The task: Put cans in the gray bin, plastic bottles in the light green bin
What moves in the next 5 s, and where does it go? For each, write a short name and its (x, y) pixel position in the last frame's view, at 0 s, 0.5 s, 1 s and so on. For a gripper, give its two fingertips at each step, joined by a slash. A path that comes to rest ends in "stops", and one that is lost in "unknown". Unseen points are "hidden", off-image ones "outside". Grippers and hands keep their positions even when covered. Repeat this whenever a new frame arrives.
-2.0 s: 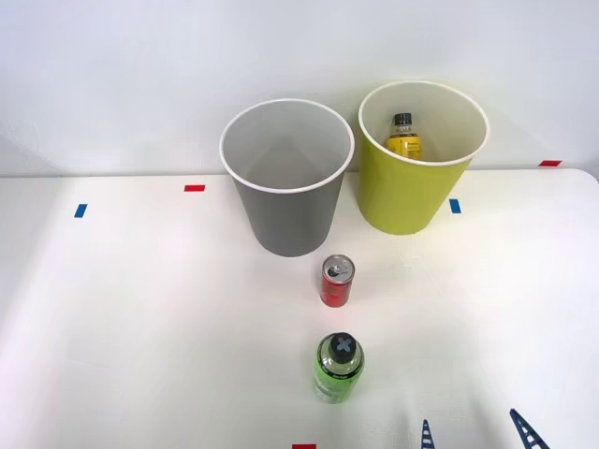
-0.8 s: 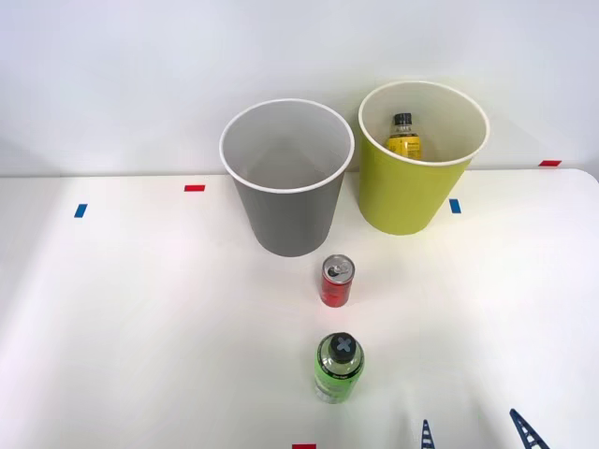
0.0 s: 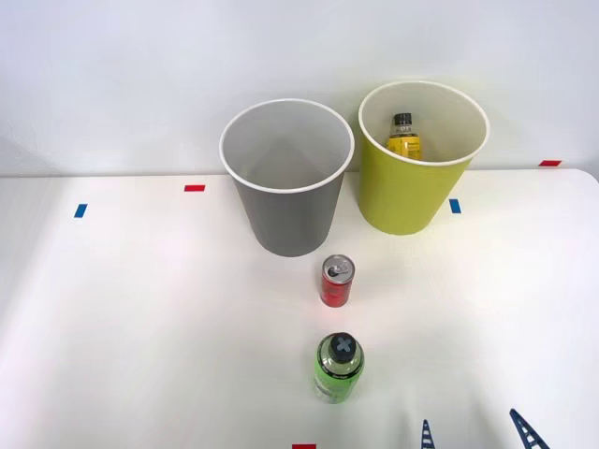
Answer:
robot's right gripper: (430, 425)/(510, 415) (430, 425)/(510, 415) (430, 425)/(510, 415) (430, 425)/(510, 415) (430, 425)/(510, 415) (423, 430)/(502, 419) (393, 441)/(463, 405) (365, 438)/(429, 392) (352, 436)/(415, 385) (336, 422)/(397, 371) (309, 391)/(367, 343)

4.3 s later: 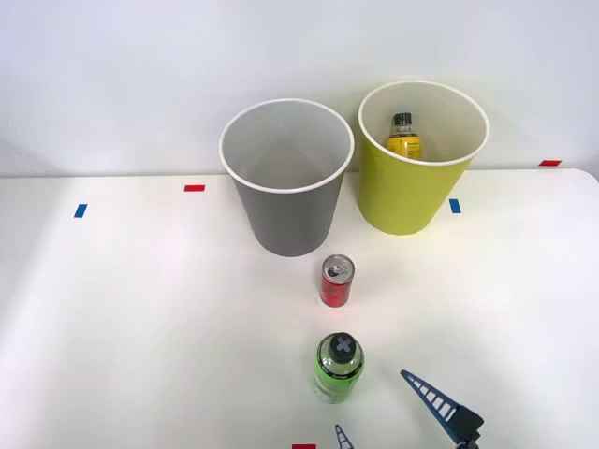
green-label plastic bottle: (339, 369) (339, 369) (339, 369) (339, 368) (343, 366) (347, 356) (359, 297) (383, 203) (407, 117) (422, 63) (426, 53)
robot's right gripper: (341, 429)/(402, 378) (317, 402)/(375, 353) (300, 378)/(357, 331) (298, 372)/(353, 327) (319, 352)/(332, 342) (324, 344)/(334, 336) (332, 284)/(343, 276) (362, 182)/(375, 176) (397, 86)/(410, 82) (409, 36)/(421, 34) (416, 23)/(427, 21)

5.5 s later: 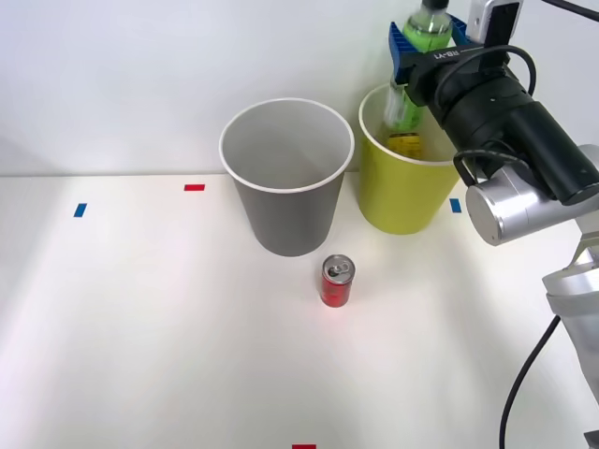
green-label plastic bottle: (417, 65) (398, 141) (391, 166) stops
robot's right gripper: (398, 25)/(441, 17) (390, 39)/(460, 23) (413, 107)/(490, 88) (454, 193)/(541, 176) (471, 277)/(554, 271) (458, 331)/(531, 329) (462, 356)/(534, 355) (434, 364)/(504, 354) (409, 374)/(479, 359) (394, 398)/(466, 380) (399, 411)/(473, 400)

